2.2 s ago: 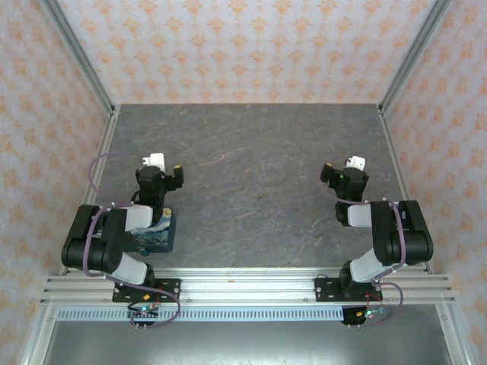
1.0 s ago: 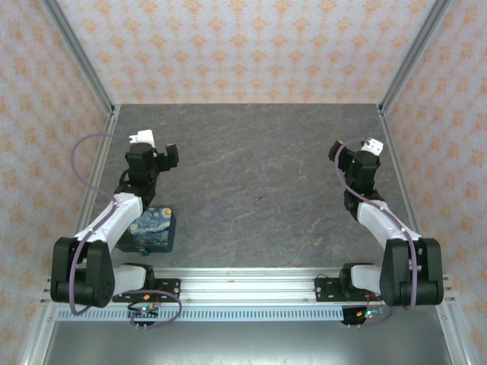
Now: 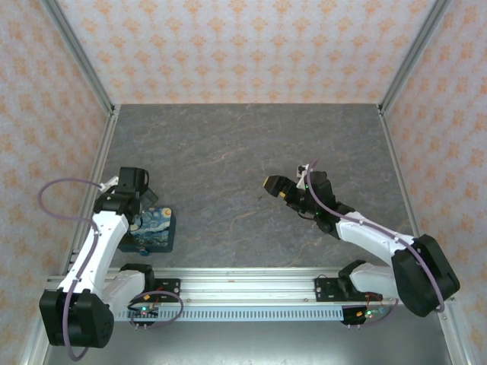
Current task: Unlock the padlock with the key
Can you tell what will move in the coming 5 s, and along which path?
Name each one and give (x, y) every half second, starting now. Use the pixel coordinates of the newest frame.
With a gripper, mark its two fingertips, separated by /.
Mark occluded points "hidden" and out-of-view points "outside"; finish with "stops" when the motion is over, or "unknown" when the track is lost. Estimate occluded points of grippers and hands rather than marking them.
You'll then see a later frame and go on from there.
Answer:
blue Starry Night tin box: (147, 229) (151, 225) (186, 202) (212, 191) (211, 190) (210, 189) (212, 186) (215, 183) stops
small teal padlock: (144, 252) (146, 248) (176, 220) (198, 205) (198, 205) (199, 205) (206, 204) (213, 203) stops
small metal key: (259, 198) (259, 198) (259, 198) (259, 198) hidden hidden hidden (259, 198) (259, 198) (259, 198) (266, 214)
robot's left gripper: (120, 218)/(144, 198) (141, 217)/(165, 201) (179, 190)/(202, 176) (200, 160)/(225, 147) (171, 166)/(195, 154) (180, 174)/(203, 164) (188, 182)/(210, 172) (180, 182)/(201, 169) (173, 183)/(194, 167) (176, 187)/(197, 171) (179, 187)/(199, 172)
robot's right gripper: (266, 183)/(281, 193) (264, 182)/(280, 193) (265, 180)/(282, 192) (260, 184)/(276, 196) (230, 190)/(241, 197) (225, 185)/(233, 191) (233, 170)/(240, 176) (243, 168)/(254, 177) (262, 189)/(267, 192) (262, 193)/(264, 194) (267, 208)/(267, 208)

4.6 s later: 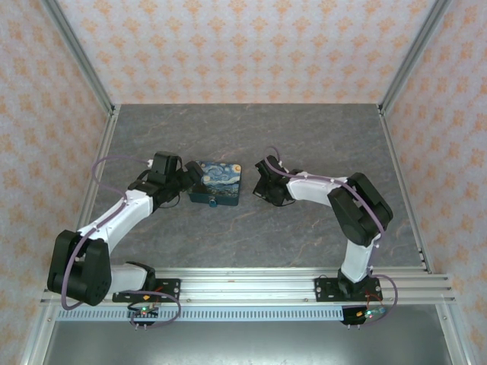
small metal key: (259, 198) (268, 218) (270, 223) hidden hidden (265, 226) hidden hidden (259, 227) (259, 227) hidden
robot's right gripper: (263, 194)/(263, 194) (263, 212)/(272, 215) (260, 210)/(273, 215) (252, 216)/(264, 220) (250, 215)/(262, 219) (251, 218)/(263, 220) (257, 227)/(270, 226) (263, 230)/(271, 229) (252, 221)/(264, 220) (252, 222)/(263, 220) (253, 227)/(263, 223)

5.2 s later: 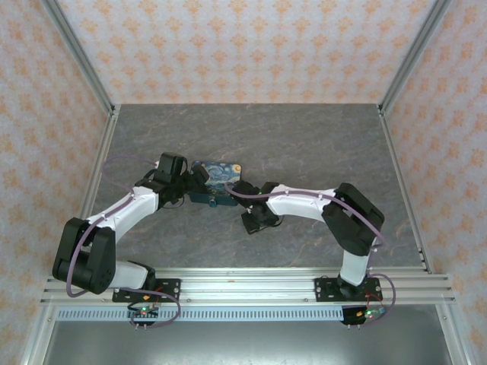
small metal key: hidden (259, 227) (260, 224) (265, 219) (268, 217) (265, 216) (255, 195) (247, 168) (243, 144) (241, 141) (244, 148)
robot's left gripper: (183, 191)/(203, 176) (183, 191)/(204, 177) (183, 191)/(204, 177) (183, 191)/(204, 177) (184, 191)/(204, 177) (184, 191)/(204, 176) (191, 181)/(212, 168) (203, 163)/(218, 144) (226, 156)/(227, 130) (245, 151)/(240, 129) (245, 145)/(241, 132)
robot's right gripper: (253, 228)/(263, 223) (255, 226)/(259, 224) (261, 218)/(261, 218) (270, 208)/(270, 208) (269, 208)/(269, 208) (265, 205)/(265, 205) (260, 186)/(260, 186) (249, 152)/(249, 152) (247, 137)/(247, 137) (244, 131)/(244, 131) (249, 138)/(249, 138)

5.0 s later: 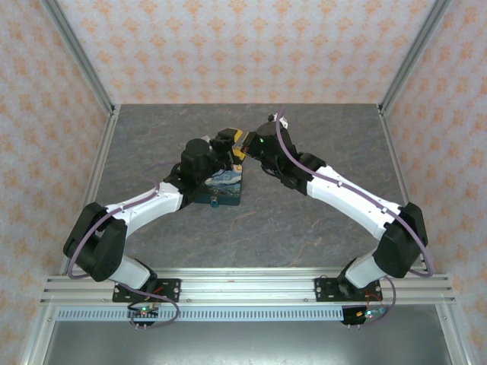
small metal key: (244, 148) (244, 148) (244, 148) (249, 149) (255, 153) (255, 152) (255, 147) (257, 148) stops
robot's left gripper: (245, 145)/(241, 132) (243, 149)/(240, 138) (242, 146)/(241, 141) (242, 147)/(242, 147) (257, 145)/(257, 145) (256, 146)/(256, 146) (255, 139)/(255, 139) (257, 140)/(257, 140) stops
robot's right gripper: (249, 138)/(249, 138) (251, 136)/(251, 136) (251, 137)/(251, 137) (264, 146)/(274, 153) (275, 152)/(281, 159) (265, 140)/(267, 146) (262, 143)/(263, 148) (260, 144)/(260, 149) (260, 145)/(260, 148) (263, 146)/(263, 150) (261, 149)/(261, 152)

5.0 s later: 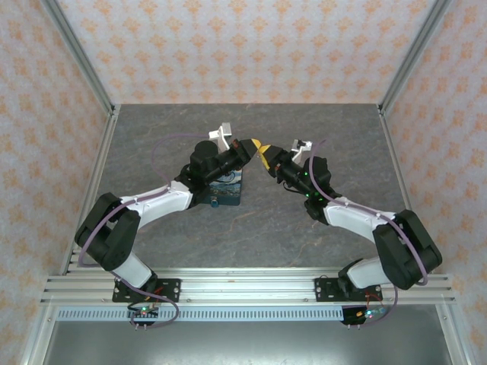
small metal key: (259, 151) (259, 152) (259, 155) (259, 158) (259, 160) (257, 160) (256, 160) (258, 163) stops
robot's left gripper: (259, 143)/(259, 143) (257, 143)/(258, 143) (243, 151)/(252, 140) (242, 153)/(250, 144) (250, 150)/(253, 146) (254, 151)/(256, 149) (253, 152)/(256, 148) (244, 157)/(252, 145) (247, 162)/(251, 154) (253, 164)/(255, 157) (255, 164)/(256, 160)
robot's right gripper: (261, 149)/(261, 152) (259, 149)/(259, 149) (263, 152)/(263, 152) (263, 157)/(263, 157) (262, 156)/(262, 156) (259, 158)/(259, 158) (259, 158)/(259, 158) (263, 163)/(263, 163) (259, 166)/(259, 166) stops

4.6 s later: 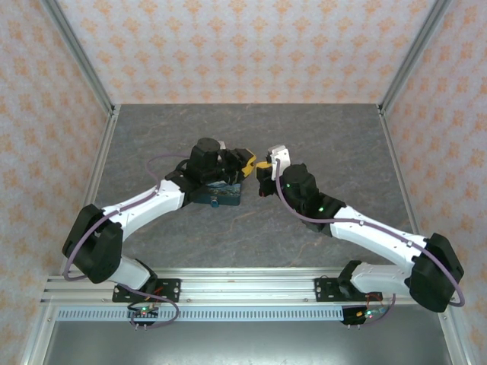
small metal key: (255, 165) (255, 165) (255, 166) (255, 169) (252, 161) (257, 141) stops
robot's left gripper: (254, 164)/(255, 158) (255, 164)/(256, 160) (256, 164)/(257, 161) (256, 163)/(256, 163) (251, 156)/(251, 156) (255, 135)/(255, 135) stops
robot's right gripper: (259, 165)/(259, 165) (258, 164)/(258, 164) (258, 164)/(258, 164) (255, 165)/(267, 161) (277, 139)/(287, 148) (266, 132)/(265, 142) (261, 134)/(260, 139) (258, 138)/(258, 140) (258, 138)/(258, 139) (263, 134)/(262, 138) (261, 133)/(261, 137)

